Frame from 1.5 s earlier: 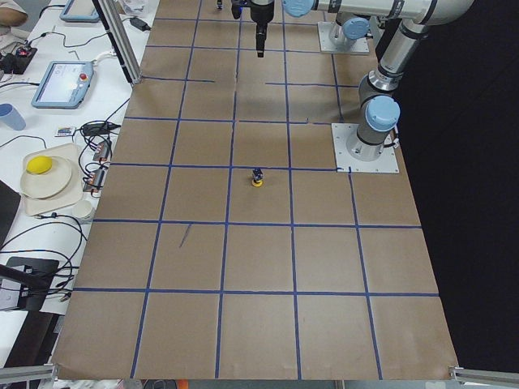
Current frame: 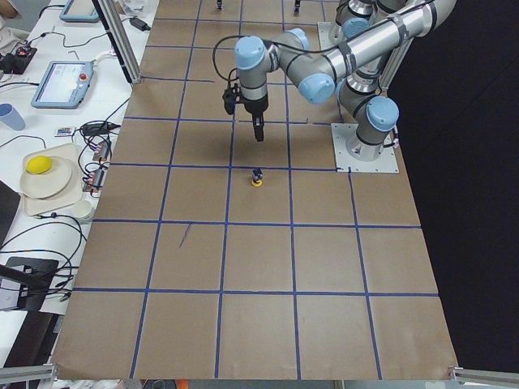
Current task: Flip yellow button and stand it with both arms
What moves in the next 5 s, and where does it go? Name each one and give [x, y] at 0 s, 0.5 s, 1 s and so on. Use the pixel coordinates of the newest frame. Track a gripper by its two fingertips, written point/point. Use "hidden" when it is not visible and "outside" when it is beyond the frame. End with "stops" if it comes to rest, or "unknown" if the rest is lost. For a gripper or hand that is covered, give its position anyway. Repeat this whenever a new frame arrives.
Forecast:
yellow push button with black body: [257, 177] [257, 177] [257, 177] [257, 177] [255, 166] [250, 116] [244, 65] [240, 30] hidden hidden hidden
black robot gripper: [259, 141]/[259, 130] [258, 159]/[257, 149] [257, 177]/[256, 167] [256, 181]/[256, 173] [255, 167]/[255, 163] [250, 117]/[250, 114] [245, 68]/[245, 64] [241, 33]/[241, 30] outside outside outside

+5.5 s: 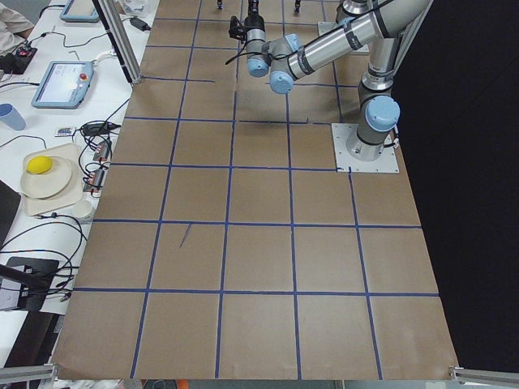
black robot gripper: outside outside outside outside outside outside outside [243, 41]/[244, 33] [246, 46]/[247, 37] [250, 52]/[250, 43] [254, 58]/[254, 49]

